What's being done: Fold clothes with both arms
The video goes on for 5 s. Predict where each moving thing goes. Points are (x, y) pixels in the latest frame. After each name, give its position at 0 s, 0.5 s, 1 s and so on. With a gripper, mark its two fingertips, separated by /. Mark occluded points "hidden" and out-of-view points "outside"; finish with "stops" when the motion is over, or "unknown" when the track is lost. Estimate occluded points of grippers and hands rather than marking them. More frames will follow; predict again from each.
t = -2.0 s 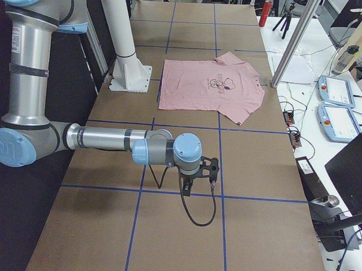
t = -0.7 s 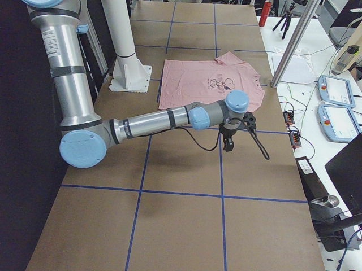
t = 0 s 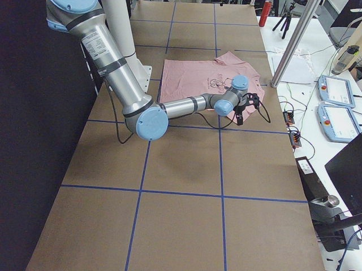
robot's left gripper: (226, 4)/(221, 8) (226, 4)/(221, 9) (226, 4)/(221, 9) (226, 4)/(221, 9) (226, 4)/(221, 9) (225, 4)/(221, 9) (228, 6)/(225, 10) (228, 32)/(228, 37) (226, 49)/(228, 55) (226, 53)/(228, 59) (227, 54)/(228, 59)
robot's right gripper: (236, 113)/(238, 125) (237, 116)/(239, 127) (238, 119)/(240, 128) (239, 121)/(239, 121) (239, 103)/(239, 103) (239, 85)/(239, 85) (238, 82)/(240, 88) (229, 79)/(230, 90) (225, 85)/(225, 96) stops

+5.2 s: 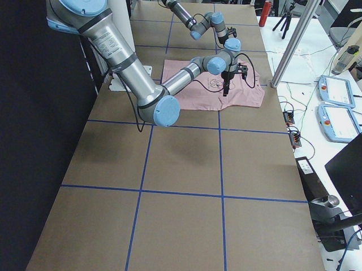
robot's left gripper: (228, 55)/(228, 58) (231, 56)/(231, 56) (236, 62)/(236, 62) (234, 69)/(235, 70) (220, 58)/(223, 62) (198, 47)/(198, 50) (192, 44)/(192, 47) stops
robot's right gripper: (225, 86)/(224, 96) (224, 86)/(223, 97) (223, 89)/(223, 99) (223, 91)/(223, 102) (212, 91)/(211, 102) (185, 94)/(182, 106) (171, 100)/(168, 111) (165, 100)/(162, 110) (163, 100)/(160, 111) (162, 103)/(160, 112) (162, 106)/(160, 111)

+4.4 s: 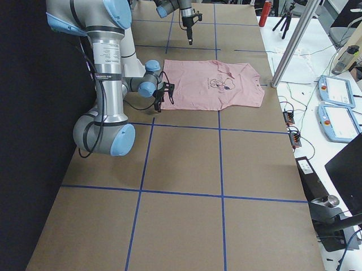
pink printed T-shirt: (210, 85) (210, 85) (210, 85) (210, 85) (210, 84) (210, 84) (210, 84) (210, 84) (209, 84) (198, 82) (192, 81)
robot's left gripper: (191, 43)/(191, 46) (191, 43)/(190, 46) (191, 43)/(190, 46) (183, 48)/(184, 52) (168, 56)/(170, 61) (165, 58)/(167, 64) (165, 59)/(167, 65) (165, 62)/(167, 65) (165, 61)/(165, 61) (159, 52)/(159, 52) (148, 41)/(148, 41)
robot's right gripper: (163, 102)/(160, 112) (162, 105)/(160, 112) (162, 108)/(162, 108) (162, 101)/(162, 101) (162, 96)/(162, 96) (162, 96)/(162, 96) (162, 96)/(162, 96) (162, 96)/(162, 97) (162, 96)/(162, 96) (154, 92)/(154, 92) (139, 85)/(139, 85)

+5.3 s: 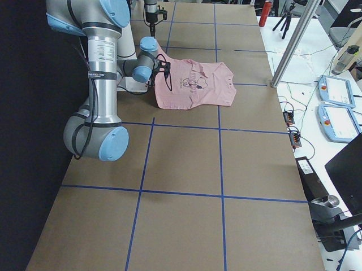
pink printed T-shirt: (191, 82) (198, 82) (205, 82) (208, 82) stops
robot's left gripper: (153, 42)/(153, 42) (180, 45)/(180, 45) (204, 49)/(204, 49) (218, 53)/(218, 53) (220, 54)/(220, 54) (222, 55)/(222, 56) (221, 54)/(222, 57) (219, 50)/(221, 56) (216, 49)/(218, 54) stops
robot's right gripper: (152, 85)/(152, 85) (189, 88)/(189, 88) (216, 89)/(216, 90) (230, 98)/(230, 99) (231, 101)/(231, 102) (231, 99)/(231, 100) (230, 98)/(231, 101) (216, 93)/(216, 105) (197, 95)/(196, 106) (191, 99)/(189, 109) (189, 102)/(188, 109)

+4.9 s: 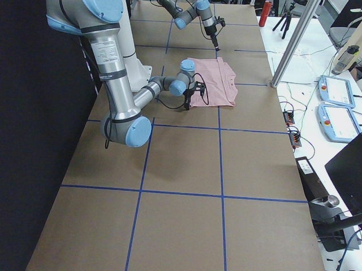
pink printed T-shirt: (211, 82) (211, 82) (207, 87) (190, 93) (179, 97) (178, 98) (178, 98) (178, 98) (180, 96) (185, 92) (191, 88)
robot's left gripper: (215, 48)/(217, 53) (215, 48)/(217, 53) (215, 48)/(217, 52) (215, 47)/(217, 52) (211, 50)/(213, 54) (192, 57)/(196, 62) (175, 65)/(180, 71) (175, 66)/(179, 72) (177, 69)/(179, 71) (180, 68)/(180, 68) (197, 62)/(197, 62)
robot's right gripper: (189, 101)/(187, 110) (188, 105)/(188, 106) (183, 106)/(183, 106) (155, 108)/(155, 108) (138, 101)/(137, 105) (157, 89)/(153, 100) (169, 82)/(165, 94) stops

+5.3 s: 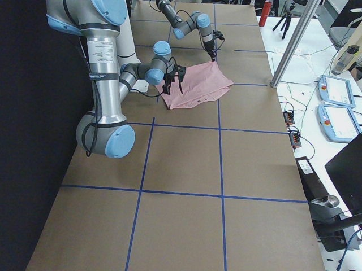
pink printed T-shirt: (194, 85) (202, 84) (205, 83) stops
robot's left gripper: (212, 62)/(213, 62) (231, 66)/(231, 66) (235, 67)/(236, 68) (218, 59)/(223, 64) (187, 58)/(193, 63) (170, 64)/(177, 69) (169, 64)/(176, 70) (169, 65)/(175, 70) (170, 67)/(173, 70) (170, 69)/(171, 69) (170, 68)/(171, 69)

